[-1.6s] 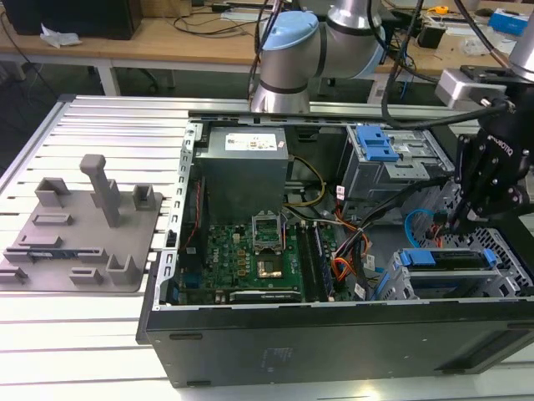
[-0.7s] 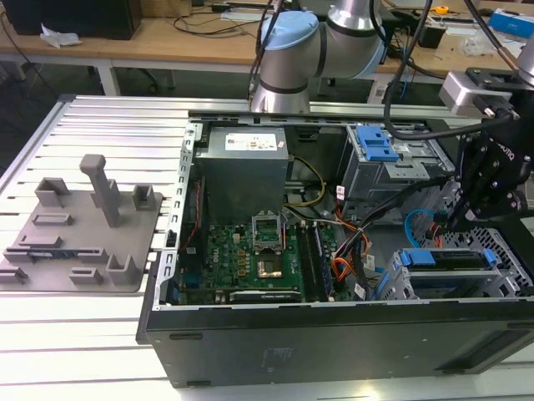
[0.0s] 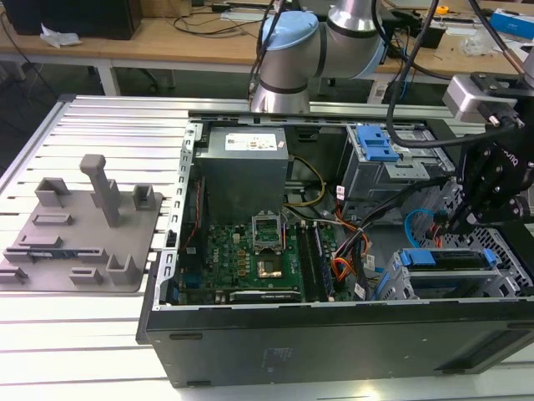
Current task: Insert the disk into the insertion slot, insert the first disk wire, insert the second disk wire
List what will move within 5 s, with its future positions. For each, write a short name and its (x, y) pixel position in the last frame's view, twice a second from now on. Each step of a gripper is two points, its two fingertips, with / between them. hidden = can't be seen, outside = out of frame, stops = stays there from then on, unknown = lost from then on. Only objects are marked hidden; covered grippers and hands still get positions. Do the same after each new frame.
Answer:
gripper: (457, 222)/(459, 227) (458, 223)/(460, 227) (461, 225)/(463, 230) (462, 229)/(464, 233) (464, 233)/(467, 238) (464, 234)/(467, 238) (465, 234)/(467, 239) (466, 236)/(469, 241) stops

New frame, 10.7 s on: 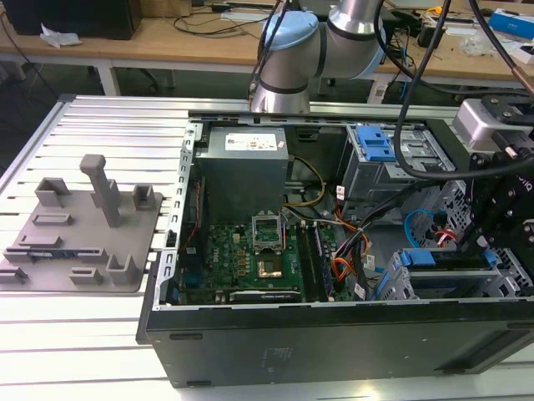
gripper: (466, 243)/(468, 247) (466, 243)/(468, 248) (465, 245)/(467, 249) (464, 246)/(467, 250) (462, 249)/(465, 253) (466, 230)/(476, 249) (474, 220)/(485, 239) stops

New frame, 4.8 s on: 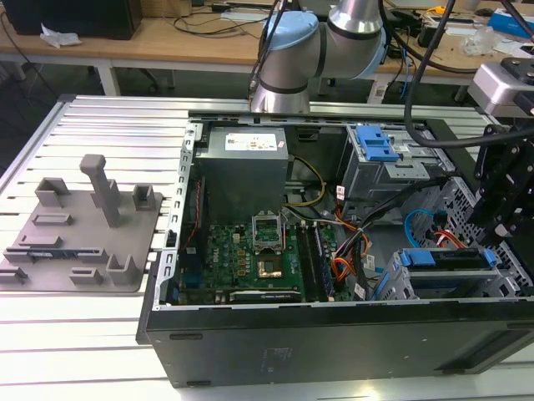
gripper: (474, 220)/(485, 239) (473, 218)/(484, 236) (481, 229)/(495, 246) (484, 226)/(499, 243) (476, 217)/(489, 232) (464, 205)/(476, 219) (446, 196)/(457, 208) (439, 197)/(450, 209) (434, 200)/(446, 212) stops

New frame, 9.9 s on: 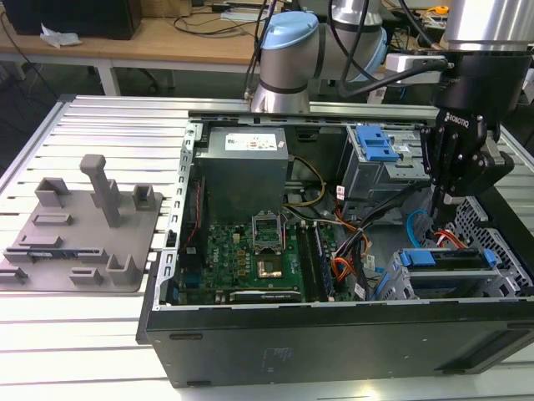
gripper: (437, 214)/(440, 217) (440, 214)/(442, 217) (448, 216)/(451, 218) (449, 215)/(452, 218) (446, 217)/(449, 220) (448, 223)/(451, 227) (449, 227)/(452, 230) (453, 234)/(455, 238) (450, 235)/(452, 239) stops

